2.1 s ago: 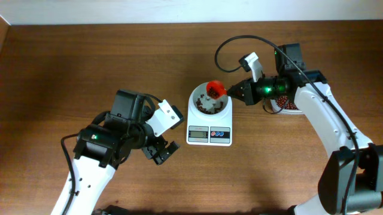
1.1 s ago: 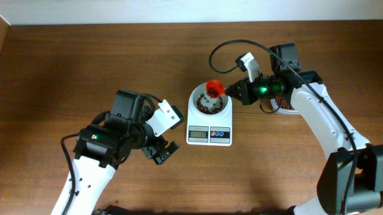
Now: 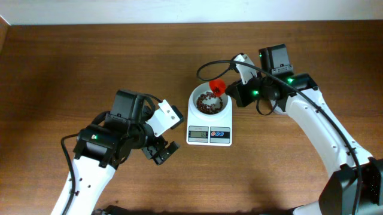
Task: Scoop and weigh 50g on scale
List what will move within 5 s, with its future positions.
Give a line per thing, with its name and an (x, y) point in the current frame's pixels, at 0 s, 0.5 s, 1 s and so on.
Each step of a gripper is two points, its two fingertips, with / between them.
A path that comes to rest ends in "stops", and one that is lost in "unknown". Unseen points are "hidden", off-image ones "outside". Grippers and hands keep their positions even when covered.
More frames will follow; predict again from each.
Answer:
red measuring scoop: (222, 89) (221, 90) (221, 91) (220, 91) (218, 91) (217, 91) (218, 92) (238, 93) (270, 94) (301, 96) (305, 99)
robot's right gripper: (227, 90)/(228, 90) (226, 90)/(226, 90) (227, 92)/(227, 92) (225, 93)/(225, 93) (221, 93)/(221, 93) (222, 92)/(222, 92) (223, 93)/(223, 93) (248, 80)/(248, 80) (303, 84)/(303, 84) (311, 97)/(311, 97) (300, 103)/(300, 103)

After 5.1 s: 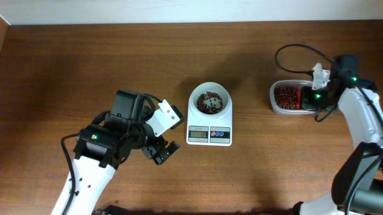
red measuring scoop: (304, 99) (304, 102) (302, 102) (304, 103) (307, 103) (311, 103) (309, 101) (279, 90) (256, 89) (232, 89) (222, 91)
robot's right gripper: (301, 103)/(301, 103) (302, 103)/(303, 103) (299, 106)/(299, 106) (305, 107)/(305, 107) (311, 106)/(311, 106) (314, 107)/(314, 107) (313, 105)/(313, 105) (284, 94)/(284, 95) (245, 98)/(245, 98) (241, 93)/(241, 93) (231, 96)/(231, 96)

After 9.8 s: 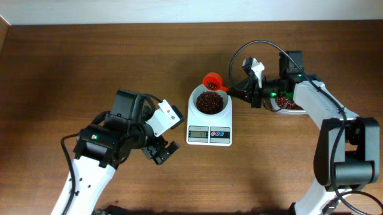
red measuring scoop: (219, 85) (219, 85) (219, 85) (220, 85) (219, 85) (217, 86) (249, 75) (270, 83) (289, 93) (313, 87) (306, 110)
robot's right gripper: (228, 91)/(228, 91) (228, 91)/(228, 91) (228, 91)/(228, 91) (228, 91)/(228, 91) (227, 91)/(227, 91) (226, 92)/(226, 92) (254, 82)/(254, 82) (294, 95)/(294, 95) (306, 99)/(306, 99) (311, 95)/(311, 95) (313, 147)/(313, 147)

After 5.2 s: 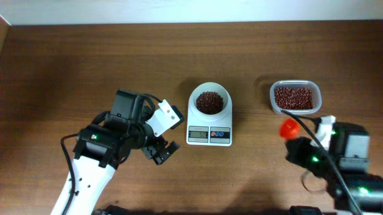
red measuring scoop: (291, 133) (287, 143) (285, 152) (289, 148) (290, 143) (285, 144) (286, 140) stops
robot's right gripper: (288, 143)/(288, 143) (275, 159)/(275, 159) (281, 160)/(281, 160) (284, 161)/(285, 163) (282, 144)/(283, 144) (274, 146)/(284, 156) (271, 142)/(285, 152) (267, 149)/(290, 157) (276, 143)/(301, 153) (272, 127)/(301, 120) (277, 126)/(308, 122)

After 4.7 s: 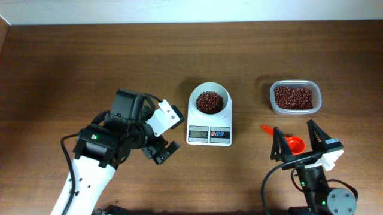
robot's left gripper: (160, 121)/(179, 147) (160, 121)/(179, 147) (160, 121)/(179, 147) (160, 121)/(179, 147) (160, 121)/(179, 147) (155, 122)/(175, 151) (116, 138)/(149, 151) (98, 131)/(131, 129) (99, 132)/(132, 130) stops
robot's right gripper: (277, 128)/(308, 121) (276, 127)/(307, 125) (278, 129)/(309, 129) stops

